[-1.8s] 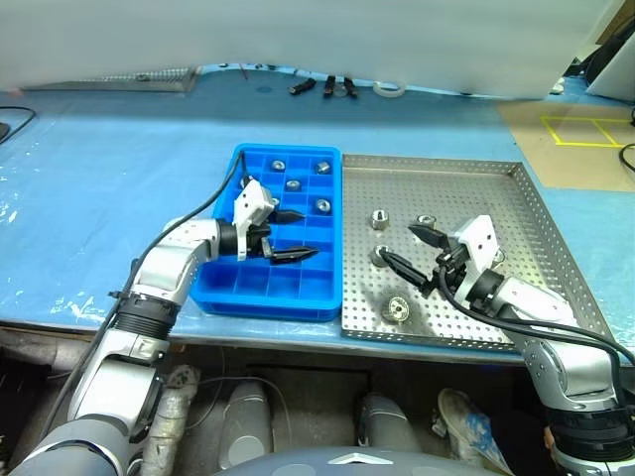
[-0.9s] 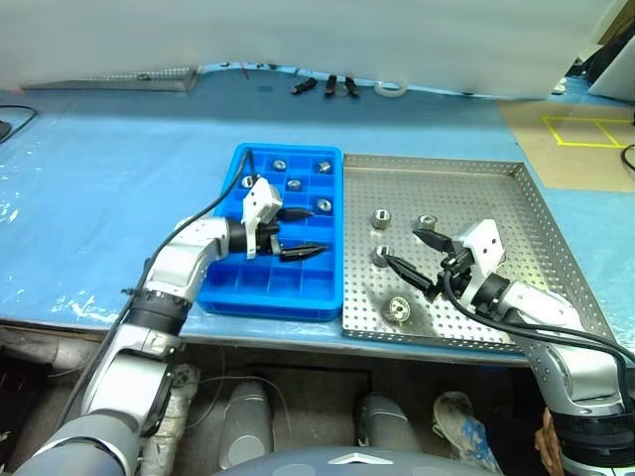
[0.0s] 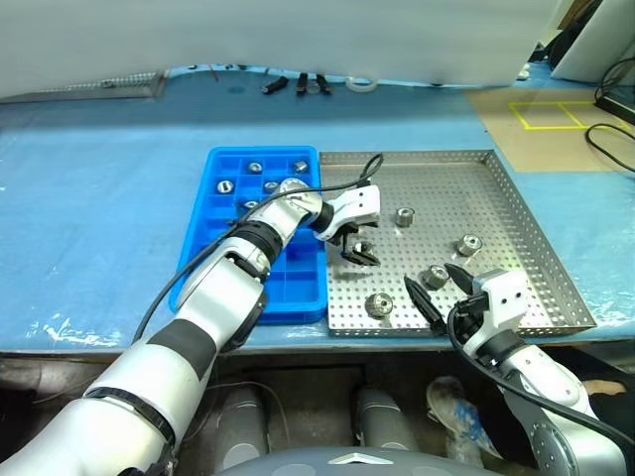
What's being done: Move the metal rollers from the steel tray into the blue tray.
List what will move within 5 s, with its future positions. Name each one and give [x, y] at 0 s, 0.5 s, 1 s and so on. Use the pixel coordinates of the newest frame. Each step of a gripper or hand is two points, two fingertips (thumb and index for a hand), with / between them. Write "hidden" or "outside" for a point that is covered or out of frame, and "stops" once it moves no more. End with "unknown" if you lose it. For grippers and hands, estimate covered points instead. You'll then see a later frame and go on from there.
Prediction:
metal roller: [363, 251] [355, 249] [350, 247] [335, 238] [286, 222] [243, 209] hidden hidden [214, 229] [199, 235] [184, 243]
metal roller: [379, 305] [372, 303] [368, 302] [372, 303] [389, 308] [403, 313] [401, 312] [400, 310] [386, 307] [368, 301] [360, 295]
metal roller: hidden hidden hidden [353, 214] [371, 219] [388, 223] [386, 221] [384, 219] hidden [335, 212] [329, 213]
metal roller: [435, 277] [426, 272] [422, 271] [426, 273] [443, 283] [455, 292] [454, 291] [452, 291] [440, 281] [421, 271] [407, 265]
metal roller: [404, 217] [394, 214] [389, 213] [393, 214] hidden [438, 227] hidden hidden [412, 219] [388, 213] [372, 209]
metal roller: [468, 245] [458, 240] [452, 238] [457, 240] [483, 252] [505, 263] hidden hidden [467, 244] [452, 237] [435, 230]
left gripper: [378, 226]/[380, 264] [363, 237]/[366, 267] [356, 240]/[358, 264] [346, 231]/[345, 252] [294, 213]/[301, 230] [249, 197]/[264, 214] [274, 187]/[289, 212] [299, 178]/[314, 209] [363, 238]/[356, 275] [380, 276]/[363, 313] [378, 287]/[364, 316]
right gripper: [444, 264]/[404, 276] [453, 265]/[410, 278] [453, 261]/[410, 275] [431, 236]/[392, 255] [385, 212]/[354, 238] [355, 205]/[330, 234] [372, 202]/[345, 230] [390, 199]/[359, 225] [438, 254]/[401, 277] [442, 295]/[404, 317] [439, 300]/[400, 321]

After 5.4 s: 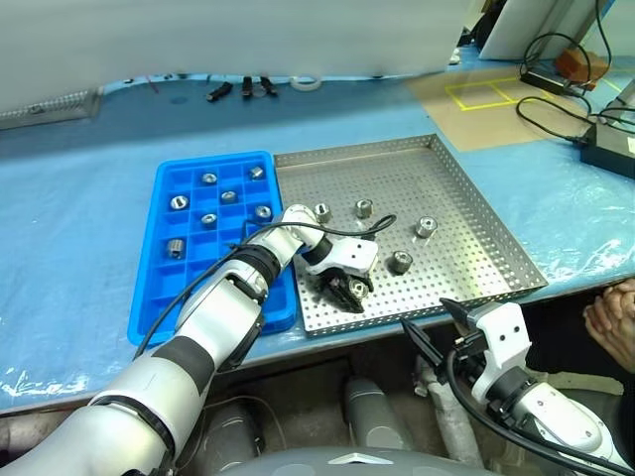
metal roller: [176, 249] [176, 249] hidden hidden [254, 218] [251, 216] [236, 221] [220, 226] [210, 230] [204, 233] [201, 234]
metal roller: [357, 290] [342, 253] [303, 216] [251, 236] [225, 267] [229, 271] hidden hidden [198, 293] [193, 296] hidden
metal roller: [321, 213] [327, 213] [335, 213] hidden hidden hidden hidden [362, 213] [355, 214] stops
metal roller: [400, 262] [404, 264] [432, 279] [465, 298] [465, 299] [460, 296] [449, 287] [437, 279] [428, 273] [423, 271] [421, 271]
metal roller: [364, 208] [369, 209] [403, 219] [443, 230] hidden hidden hidden [406, 216] [397, 214] [391, 213] [389, 212]
metal roller: [426, 227] [431, 230] [439, 234] hidden hidden hidden hidden [469, 245] [461, 240] [455, 238] [453, 237]
left gripper: [373, 290]/[363, 311] [359, 248]/[354, 271] [319, 207]/[323, 228] [262, 225]/[273, 244] [231, 252]/[246, 272] [225, 242]/[248, 271] [291, 223]/[312, 247] [357, 203]/[376, 224] [358, 205]/[372, 225] [355, 209]/[363, 225] [357, 209]/[366, 226]
right gripper: [440, 298]/[400, 318] [424, 271]/[388, 294] [380, 226]/[354, 258] [331, 203]/[314, 242] [316, 202]/[302, 241] [316, 204]/[303, 243] [375, 205]/[349, 235] [433, 205]/[396, 228] [456, 215]/[412, 232] [458, 218]/[414, 234] [451, 214]/[409, 231]
hand on the left: outside outside outside outside outside outside outside [9, 302]/[1, 290] [47, 297]/[9, 263] [38, 293]/[8, 273] outside
hand on the right: [606, 290]/[586, 310] [599, 319]/[574, 339] outside outside outside outside outside outside outside [530, 377]/[529, 398] [530, 375]/[528, 396]

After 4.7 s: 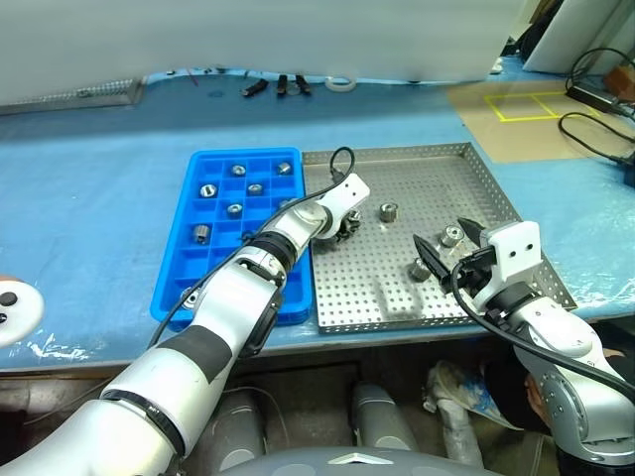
metal roller: [201, 234] [200, 235] [213, 230] [241, 220] [249, 218] hidden hidden [211, 227] [216, 226] [216, 226] hidden
metal roller: [190, 297] hidden hidden [229, 281] [230, 280] [230, 277] hidden hidden hidden hidden [202, 292]
metal roller: [353, 217] [360, 216] [336, 214] [272, 229] [256, 241] hidden hidden hidden hidden hidden [235, 256]
metal roller: [421, 270] [421, 272] [434, 279] [458, 292] [464, 297] [463, 292] [449, 284] [433, 274] [438, 275] [439, 274] [414, 232]
metal roller: [388, 212] [390, 212] [393, 213] hidden hidden hidden [420, 221] [399, 214] stops
metal roller: [451, 236] [454, 237] [457, 239] hidden hidden hidden hidden [463, 242] [469, 245] [469, 245] hidden
left gripper: [354, 210]/[359, 225] [359, 209]/[370, 227] [333, 206]/[346, 224] [268, 222]/[283, 237] [251, 235]/[269, 249] [276, 211]/[297, 235] [359, 197]/[372, 226] [380, 228]/[381, 262] [372, 230]/[374, 263] [370, 229]/[373, 262] [335, 227]/[341, 259]
right gripper: [457, 218]/[414, 234] [447, 211]/[405, 230] [412, 200]/[377, 224] [352, 190]/[330, 224] [334, 193]/[316, 229] [350, 188]/[328, 223] [423, 197]/[389, 223] [447, 246]/[410, 259] [452, 253]/[418, 262] [441, 255]/[419, 260] [410, 218]/[393, 227]
hand on the right: [530, 377]/[529, 398] [531, 373]/[528, 395] [532, 375]/[531, 395] outside outside outside [526, 368]/[517, 385] [505, 360]/[500, 371] [484, 351]/[471, 355] [493, 349]/[484, 352] [498, 387]/[487, 403]

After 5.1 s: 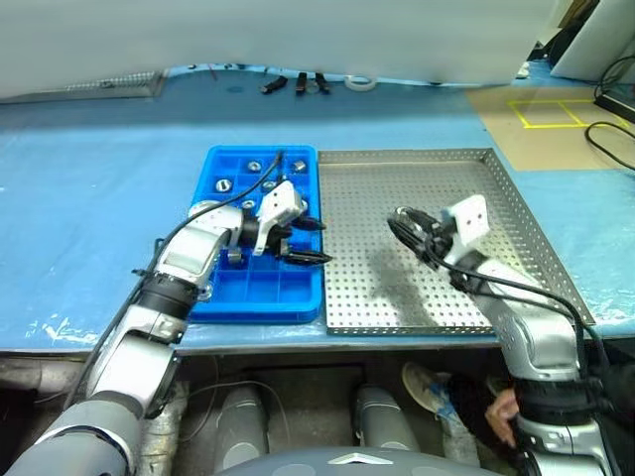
metal roller: hidden [241, 217] [253, 215] [247, 216] [247, 216] [240, 218] [230, 220] stops
metal roller: [202, 292] hidden [235, 273] [230, 275] [229, 276] [223, 278] [214, 283] stops
metal roller: [235, 256] [258, 248] [269, 245] [265, 246] [264, 246] [264, 246] hidden hidden hidden hidden hidden
metal roller: [408, 221] [332, 204] [329, 226] [309, 218] [299, 227] [300, 228] hidden hidden hidden hidden hidden
metal roller: [403, 215] hidden [444, 229] [439, 228] [438, 227] [430, 225] [418, 221] hidden hidden [378, 274] [368, 279]
metal roller: hidden [500, 260] [513, 268] [505, 265] [503, 264] [503, 264] hidden hidden hidden hidden hidden
left gripper: [326, 227]/[333, 259] [271, 239]/[286, 267] [255, 246]/[275, 273] [261, 242]/[279, 268] [263, 239]/[280, 266] [289, 231]/[304, 258] [316, 227]/[328, 256] [314, 230]/[328, 258] stops
right gripper: [403, 208]/[387, 219] [317, 186]/[307, 202] [315, 210]/[305, 225] [298, 204]/[284, 216] [289, 202]/[269, 219] [338, 173]/[316, 184] [397, 168]/[374, 176] [407, 175]/[392, 190] [410, 173]/[395, 191] [410, 186]/[391, 200] [404, 219]/[379, 231]
hand on the right: [499, 397]/[487, 416] outside outside [593, 400]/[585, 413] [593, 396]/[586, 412] [596, 391]/[588, 410] outside [461, 212]/[449, 199] [452, 221]/[442, 208] [464, 224]/[454, 211] outside

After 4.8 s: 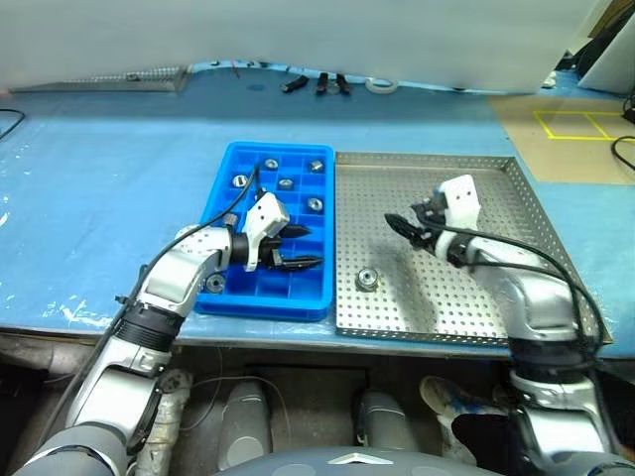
metal roller: [230, 221] [230, 221] [230, 221] [230, 221] [231, 221] [235, 219] [253, 216] [259, 214] [260, 214] hidden [225, 222]
metal roller: [215, 283] [215, 283] [215, 283] [215, 283] [216, 282] [219, 281] [234, 273] [240, 272] hidden hidden hidden
metal roller: hidden hidden hidden hidden hidden [253, 249] [269, 245] [274, 244] [275, 244] hidden hidden
metal roller: hidden hidden hidden hidden hidden [284, 229] [299, 227] [305, 227] [306, 227] hidden hidden
metal roller: [367, 280] [370, 277] [373, 274] [375, 270] [368, 263] [335, 228] [306, 244] [300, 277] [300, 280] [280, 281] [271, 283]
metal roller: hidden hidden [483, 253] [483, 253] [483, 253] hidden [516, 271] [519, 272] hidden hidden [475, 250]
left gripper: [312, 232]/[324, 260] [312, 232]/[324, 260] [311, 234]/[322, 262] [310, 236]/[320, 265] [304, 236]/[315, 265] [275, 238]/[289, 265] [249, 256]/[266, 281] [247, 262]/[267, 287] [275, 245]/[292, 271] [319, 234]/[332, 262] [337, 235]/[347, 265]
right gripper: [411, 205]/[384, 214] [393, 241]/[372, 257] [381, 261]/[364, 283] [376, 260]/[361, 280] [365, 253]/[352, 269] [330, 217]/[319, 237] [302, 235]/[292, 254] [293, 250]/[285, 274] [336, 217]/[322, 240] [414, 213]/[390, 223] [462, 225]/[438, 235]

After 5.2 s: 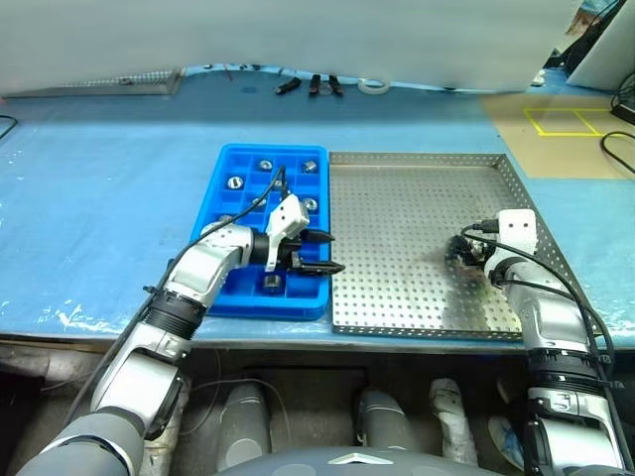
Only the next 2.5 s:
metal roller: [225, 222] [228, 222] [237, 220] [248, 217] [253, 215] [253, 215]
metal roller: [272, 283] [275, 281] [281, 281] [289, 281] stops
metal roller: [475, 250] [474, 253] [422, 249] [356, 244] [335, 250] [328, 256]
left gripper: [335, 238]/[345, 268] [332, 241]/[342, 270] [311, 249]/[322, 278] [284, 260]/[298, 288] [279, 257]/[295, 286] [281, 246]/[300, 274]
right gripper: [470, 232]/[451, 245] [467, 237]/[454, 247] [411, 236]/[399, 248] [340, 234]/[330, 249] [325, 227]/[314, 248] [331, 213]/[316, 241]

